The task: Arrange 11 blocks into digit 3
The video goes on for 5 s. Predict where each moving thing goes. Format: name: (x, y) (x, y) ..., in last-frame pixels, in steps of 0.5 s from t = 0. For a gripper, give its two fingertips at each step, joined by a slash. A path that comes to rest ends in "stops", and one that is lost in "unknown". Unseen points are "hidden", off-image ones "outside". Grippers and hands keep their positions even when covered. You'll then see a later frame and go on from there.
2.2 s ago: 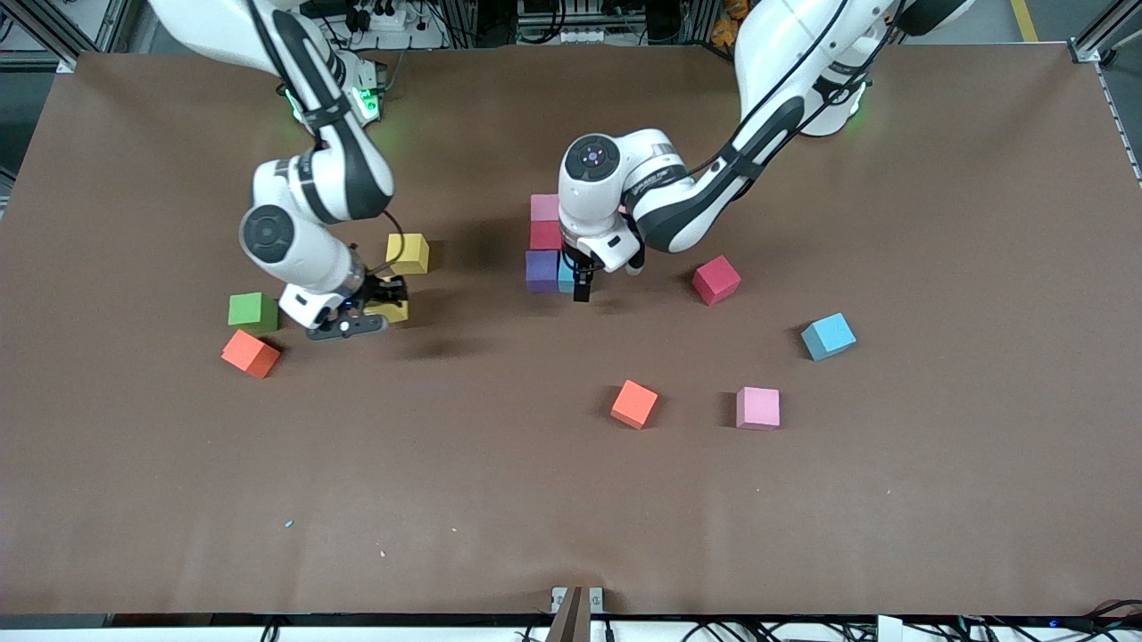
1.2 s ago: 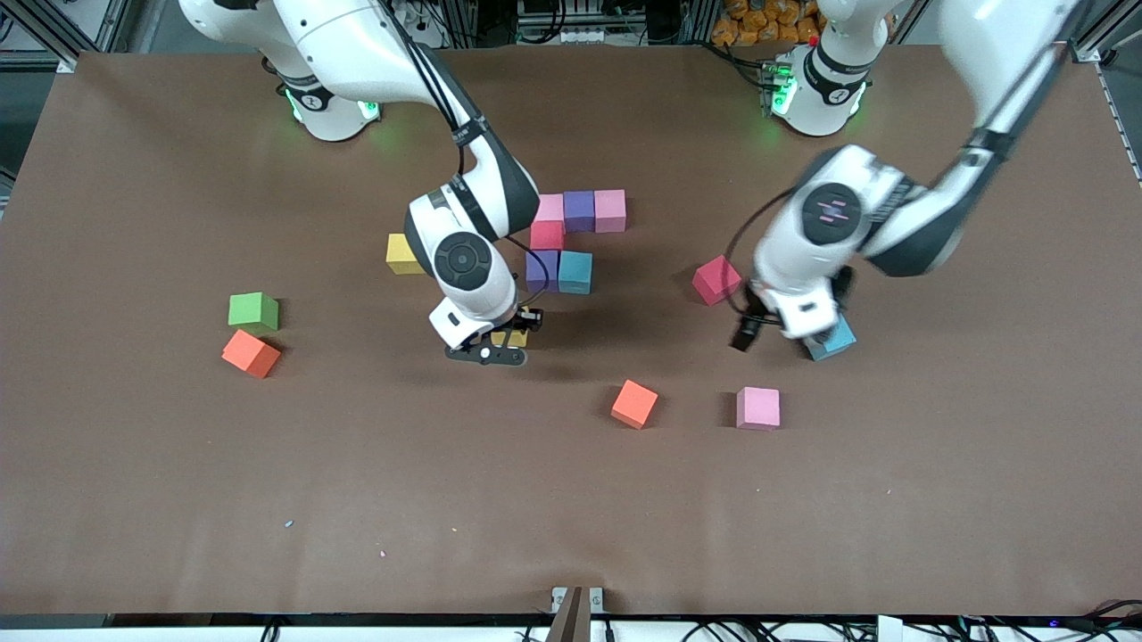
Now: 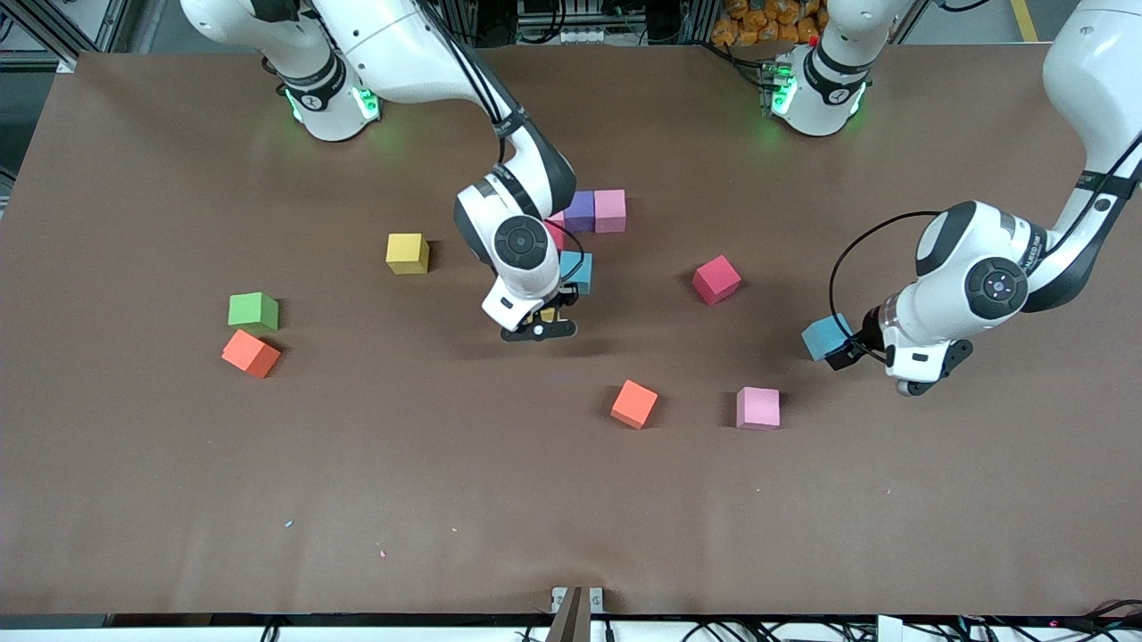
light blue cube: (828, 335) (828, 335) (825, 336) (823, 337) (820, 338) (793, 345) (731, 352) (687, 336) (653, 317) (632, 303) (624, 295)
robot's left gripper: (834, 359)/(870, 330) (826, 360)/(863, 333) (816, 358)/(855, 333) (803, 355)/(844, 333) (807, 354)/(842, 336) (795, 364)/(818, 347) (732, 369)/(746, 346) (693, 351)/(697, 324) (659, 330)/(657, 304) (638, 315)/(635, 290) (630, 305)/(627, 280)
robot's right gripper: (529, 309)/(555, 307) (532, 308)/(557, 305) (532, 305)/(557, 302) (529, 303)/(563, 300) (525, 304)/(572, 300) (430, 312)/(478, 312) (385, 302)/(432, 299) (379, 274)/(425, 268) (382, 263)/(427, 257) (383, 258)/(427, 254) (395, 260)/(424, 257)

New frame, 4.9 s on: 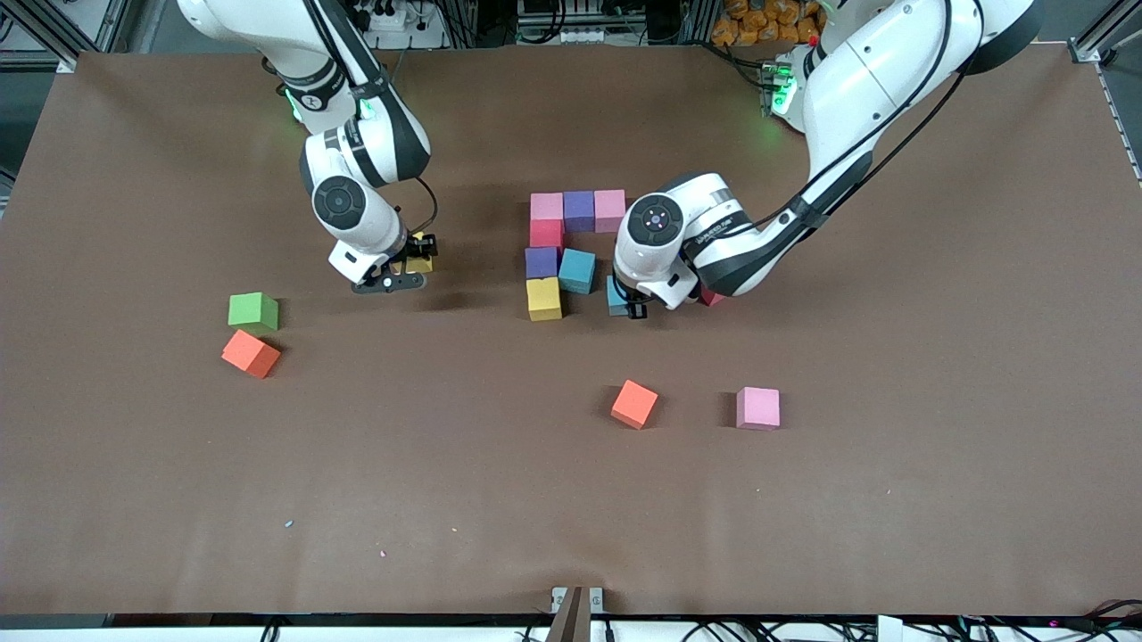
yellow cube: (412, 255) (416, 260) (416, 280) (450, 312) (484, 343) (512, 361) (527, 354) (542, 347) (546, 342) (548, 335) (548, 332)
light blue cube: (625, 296) (621, 290) (617, 283) (616, 281) (615, 278) (613, 276) (612, 274) (610, 273) stops
robot's left gripper: (632, 308)/(629, 283) (628, 303)/(625, 278) (624, 296)/(622, 271) (623, 292)/(621, 268) (621, 291)/(619, 266) (620, 289)/(618, 265) (619, 287)/(617, 263) (618, 287)/(616, 263) (615, 279)/(614, 254) (615, 278)/(614, 254) (618, 287)/(616, 247)
robot's right gripper: (393, 259)/(426, 256) (400, 267)/(426, 263) (392, 287)/(420, 281) (412, 348)/(440, 341) (451, 379)/(478, 372) (501, 368)/(528, 363) (523, 349)/(550, 345) (524, 345)/(551, 342) (530, 339)/(558, 337) stops

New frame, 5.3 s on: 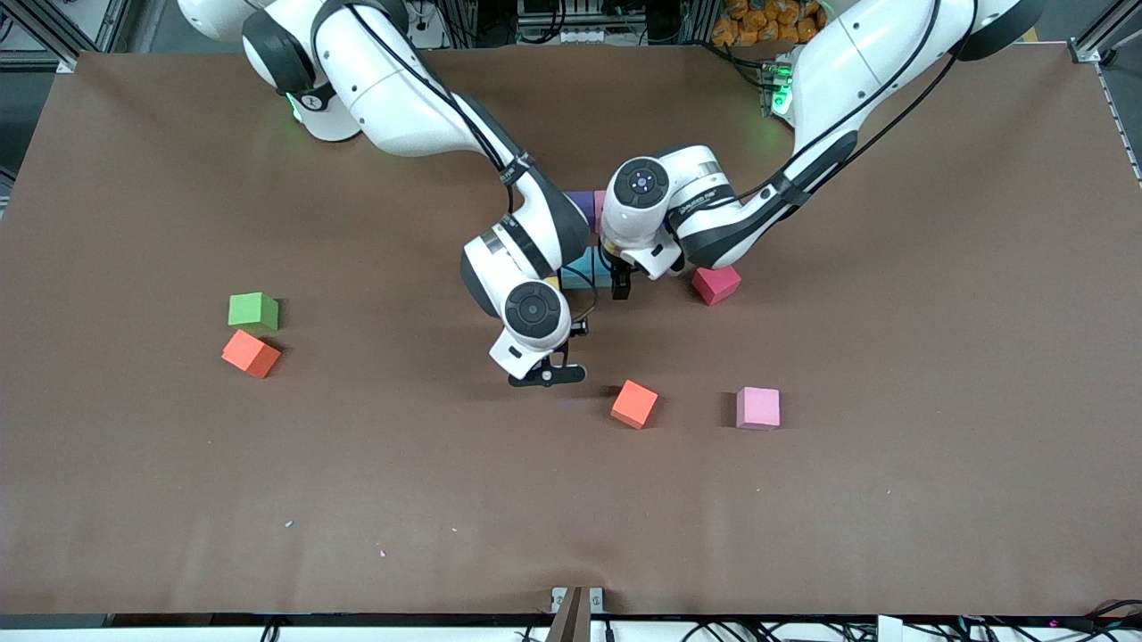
orange cube: (633, 403) (633, 403) (633, 403) (633, 403) (633, 403) (633, 403) (633, 403) (633, 403) (626, 398) (618, 392) (611, 381)
robot's left gripper: (617, 290)/(615, 247) (622, 297)/(618, 251) (674, 350)/(677, 300) (730, 429)/(732, 377) (664, 436)/(677, 388) (638, 424)/(658, 381) (628, 422)/(650, 380) (632, 429)/(654, 387) (627, 428)/(650, 389) (625, 420)/(637, 394) (611, 397)/(616, 368)
robot's right gripper: (531, 336)/(567, 333) (524, 345)/(573, 341) (410, 396)/(462, 394) (250, 399)/(305, 393) (218, 367)/(272, 359) (222, 285)/(276, 275) (132, 295)/(195, 287) (51, 276)/(123, 270) (55, 255)/(130, 245) (72, 238)/(147, 227) (71, 236)/(145, 230)

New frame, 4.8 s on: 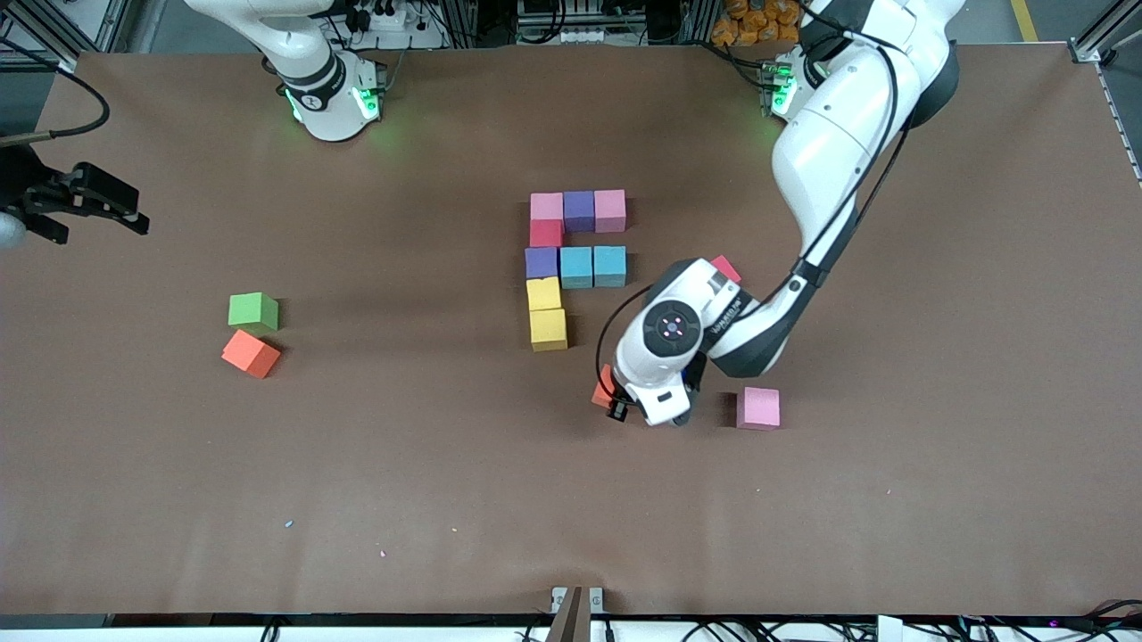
orange cube: (614, 389) (608, 372) (602, 354) (596, 337) (594, 339) (589, 335) (582, 329) stops
robot's left gripper: (616, 408)/(625, 380) (619, 387)/(618, 359) (611, 370)/(608, 342) (603, 352)/(602, 325) (601, 354)/(600, 327) (593, 350)/(593, 324) (588, 343)/(588, 318) (586, 342)/(587, 317) (584, 341)/(585, 316) stops
robot's right gripper: (71, 237)/(145, 228) (69, 247)/(143, 242) (70, 253)/(144, 248) (65, 253)/(139, 248) (65, 253)/(138, 248) (64, 253)/(138, 248) (64, 253)/(138, 249) (64, 253)/(138, 249) (68, 255)/(141, 250) stops

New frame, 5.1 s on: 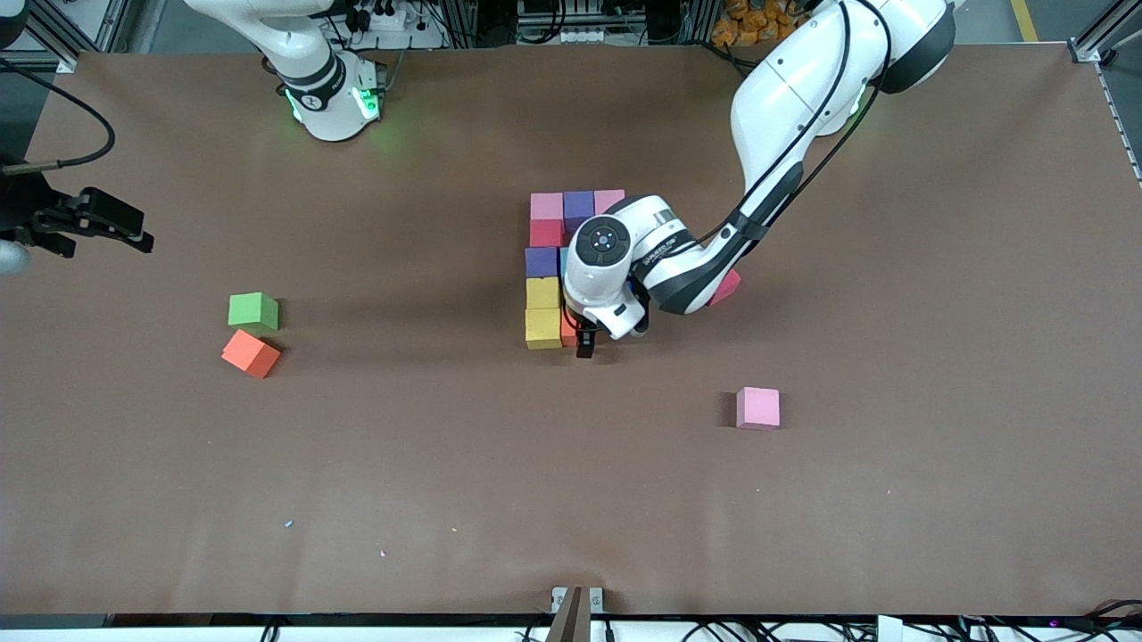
crimson cube: (716, 280) (716, 280) hidden hidden (716, 280) (716, 280) (716, 280) (710, 285) (689, 309) (660, 333) (622, 330)
robot's left gripper: (582, 348)/(583, 306) (587, 348)/(589, 302) (645, 358)/(657, 310) (712, 327)/(734, 283) (711, 301)/(740, 267) (707, 295)/(740, 266) (702, 292)/(737, 266) (702, 288)/(723, 271) (677, 319)/(692, 298) (651, 346)/(656, 321) (621, 340)/(621, 316)

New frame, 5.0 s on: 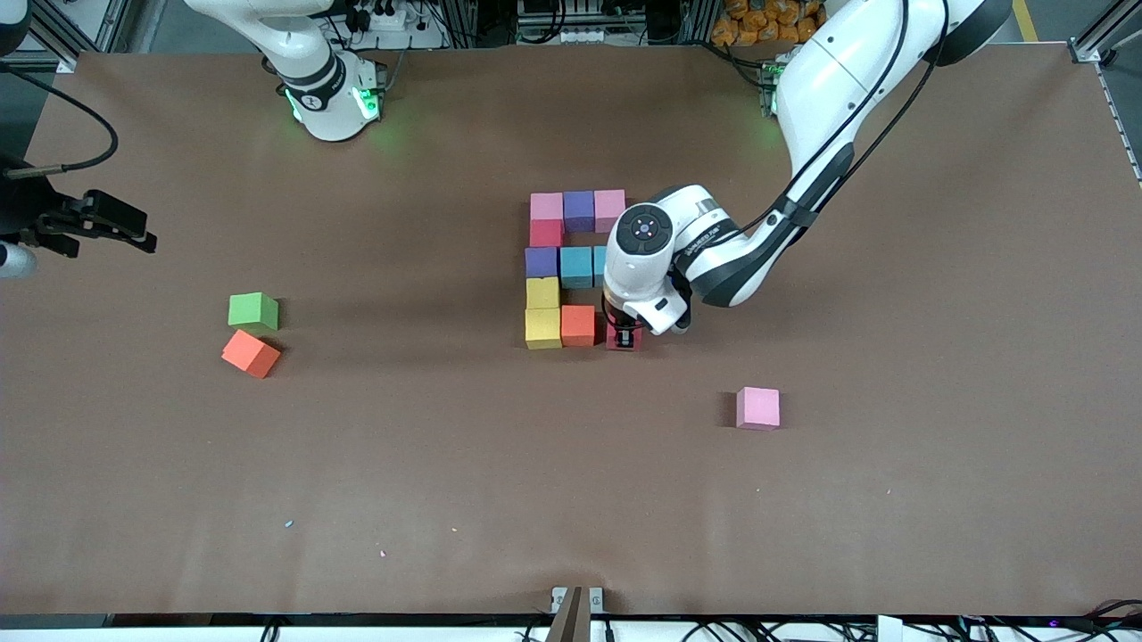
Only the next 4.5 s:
robot's left gripper: (621, 341)/(621, 316) (617, 336)/(616, 310) (615, 332)/(612, 308) (614, 333)/(611, 308) (610, 338)/(607, 313) (610, 338)/(607, 313) (610, 350)/(607, 306) (611, 342)/(608, 296) (652, 356)/(661, 306) (730, 392)/(756, 344)

